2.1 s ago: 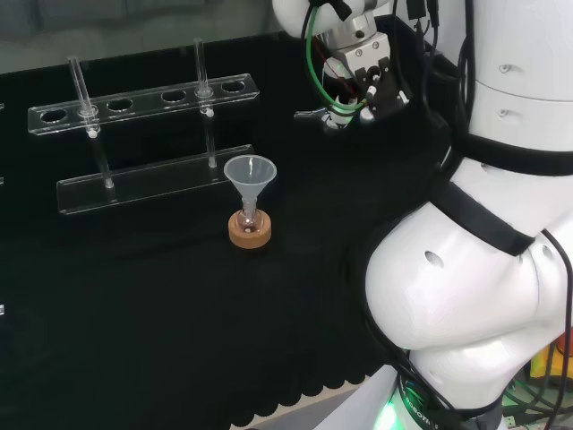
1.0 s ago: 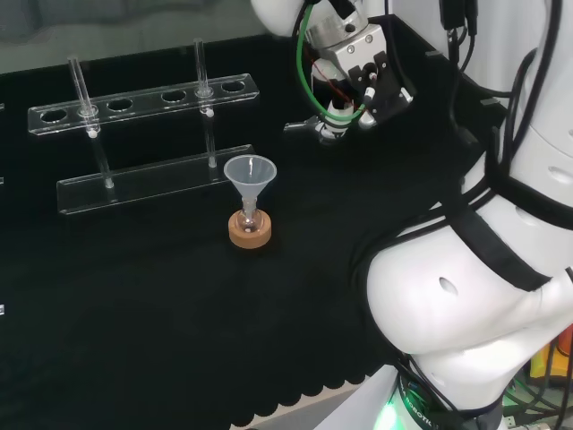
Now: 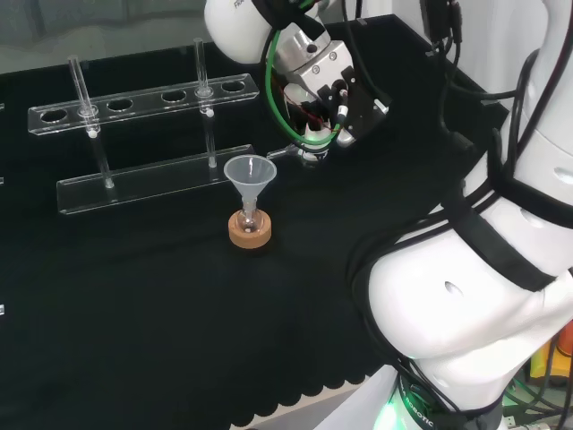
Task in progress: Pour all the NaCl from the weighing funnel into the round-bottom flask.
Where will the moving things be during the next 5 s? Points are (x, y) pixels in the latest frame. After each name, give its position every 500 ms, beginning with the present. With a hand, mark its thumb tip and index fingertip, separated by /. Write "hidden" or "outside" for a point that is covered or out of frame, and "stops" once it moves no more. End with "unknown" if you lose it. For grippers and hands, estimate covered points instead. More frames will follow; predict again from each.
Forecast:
glass weighing funnel: (295, 150) (291, 152) (287, 153) (283, 154) (255, 131) (283, 137) (290, 145) (287, 149) (278, 152) stops
robot hand: (310, 159)/(313, 143) (306, 160)/(309, 144) (303, 159)/(305, 143) (298, 159)/(300, 143) (273, 138)/(275, 123) (302, 142)/(302, 128) (308, 151)/(309, 136) (305, 155)/(306, 140) (298, 157)/(298, 142) stops

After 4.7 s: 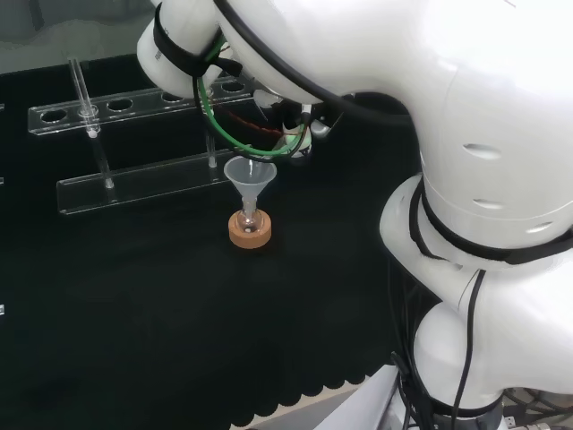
robot hand: (298, 155)/(295, 141) (297, 153)/(295, 139) (296, 153)/(292, 139) (293, 152)/(288, 138) (290, 150)/(286, 137) (288, 149)/(283, 137) (286, 148)/(281, 136) (284, 148)/(278, 135) (282, 147)/(275, 135) stops

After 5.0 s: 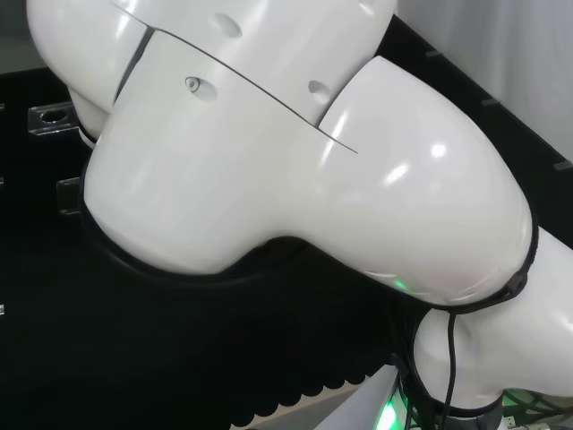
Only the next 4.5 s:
robot hand: (278, 146)/(271, 135) (277, 145)/(269, 135) (275, 145)/(267, 135) (272, 145)/(264, 135) (271, 144)/(263, 135) (271, 143)/(263, 133) (273, 141)/(265, 131) (275, 137)/(268, 126) (277, 133)/(271, 120) (280, 128)/(276, 115)

